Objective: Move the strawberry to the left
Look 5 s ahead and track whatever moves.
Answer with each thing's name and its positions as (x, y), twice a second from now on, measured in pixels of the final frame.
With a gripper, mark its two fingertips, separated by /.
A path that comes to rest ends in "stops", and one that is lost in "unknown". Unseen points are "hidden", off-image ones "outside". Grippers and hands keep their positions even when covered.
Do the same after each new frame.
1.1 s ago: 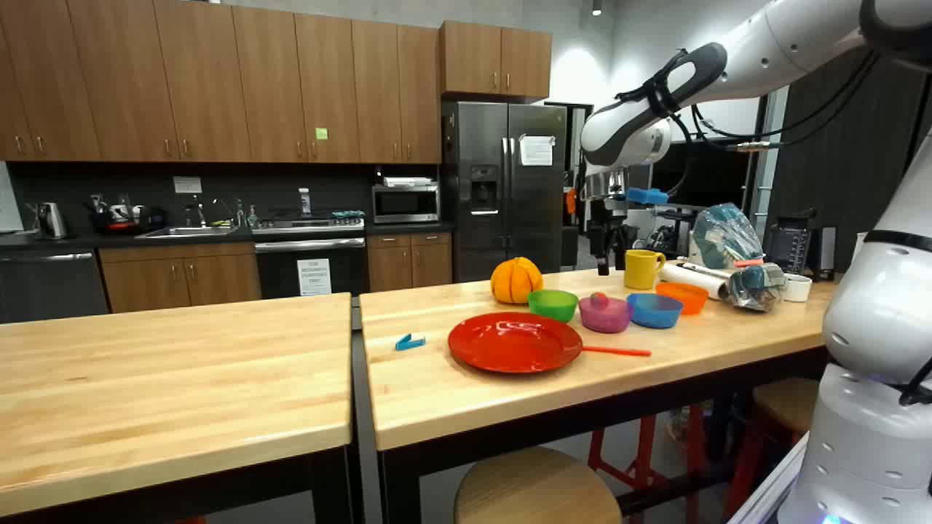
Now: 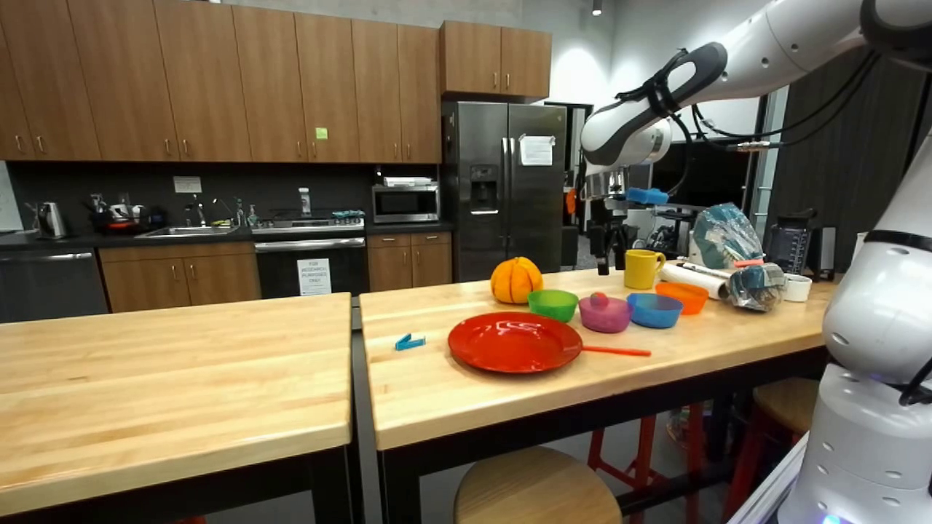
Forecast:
red toy strawberry: (599, 301) (599, 301) (599, 301) (599, 301) (599, 301) (597, 299) (587, 285) (573, 267) (555, 264) (539, 267) (514, 272)
gripper: (620, 272)/(605, 277) (616, 268)/(595, 272) (618, 276)/(593, 280) (613, 290)/(584, 293) (607, 299)/(586, 301) (604, 299)/(587, 300) (597, 285)/(580, 285) (581, 264)/(565, 265) (559, 259)/(545, 261) (543, 265)/(533, 268) (522, 269)/(514, 272)

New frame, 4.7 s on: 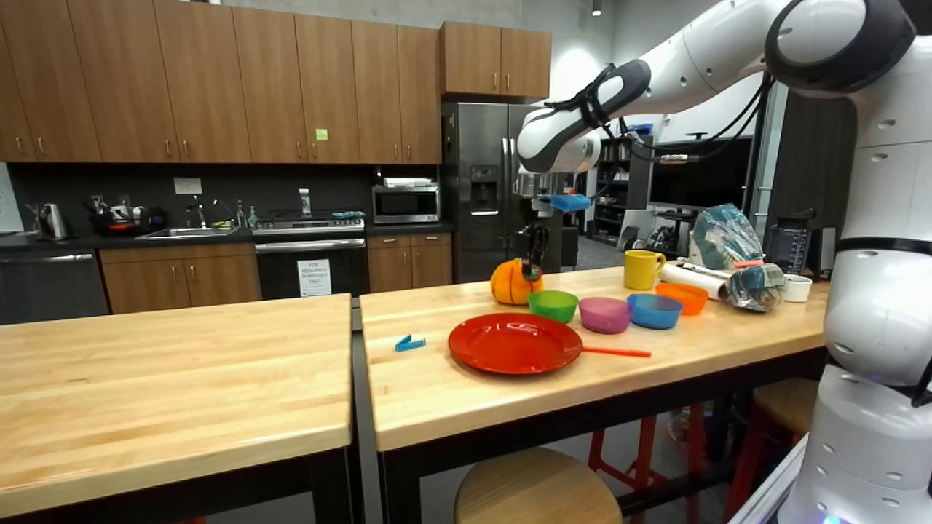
red toy strawberry: (532, 272) (499, 272) (481, 298) (478, 303) stops
gripper: (536, 270)/(528, 274) (506, 269)/(497, 271) (486, 295)/(476, 300) (482, 300)/(473, 305) (488, 291)/(473, 300) (490, 271)/(471, 279) (508, 253)/(489, 258) (541, 247)/(521, 253) (576, 252)/(552, 258) (599, 260)/(573, 264) (607, 260)/(579, 264)

